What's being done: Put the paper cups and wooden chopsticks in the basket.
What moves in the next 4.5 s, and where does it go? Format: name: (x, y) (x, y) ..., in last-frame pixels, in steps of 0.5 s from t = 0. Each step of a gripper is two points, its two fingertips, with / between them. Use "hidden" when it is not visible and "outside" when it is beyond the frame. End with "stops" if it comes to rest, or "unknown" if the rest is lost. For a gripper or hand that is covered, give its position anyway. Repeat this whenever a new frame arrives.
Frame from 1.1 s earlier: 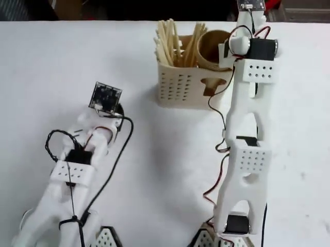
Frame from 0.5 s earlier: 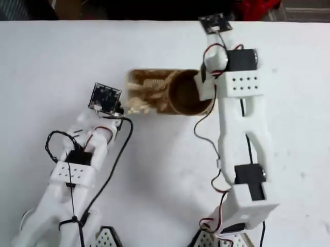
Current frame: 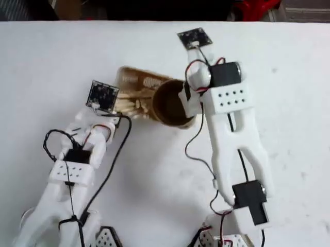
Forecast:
beige perforated basket: (155, 97) (168, 89) (188, 87) (196, 84) (198, 83) stops
stack of brown paper cups: (174, 103) (185, 98) (204, 91) (211, 81) (218, 72) (221, 69) stops
bundle of wooden chopsticks: (132, 102) (149, 90) (170, 79) (177, 66) (183, 54) (185, 48) stops
left gripper: (108, 100)/(117, 102) (130, 95)/(139, 99) (156, 77)/(165, 82) (159, 68)/(168, 73) (157, 61)/(167, 65) (133, 61)/(148, 65) (94, 79)/(115, 79) (79, 104)/(95, 104) (90, 131)/(97, 132) (98, 143)/(103, 145)
right gripper: (188, 105)/(197, 102) (197, 105)/(207, 102) (216, 94)/(228, 94) (227, 78)/(249, 79) (232, 77)/(261, 77) (236, 97)/(267, 94) (234, 132)/(258, 128) (229, 153)/(241, 150) (225, 159)/(231, 157) (228, 160)/(233, 159)

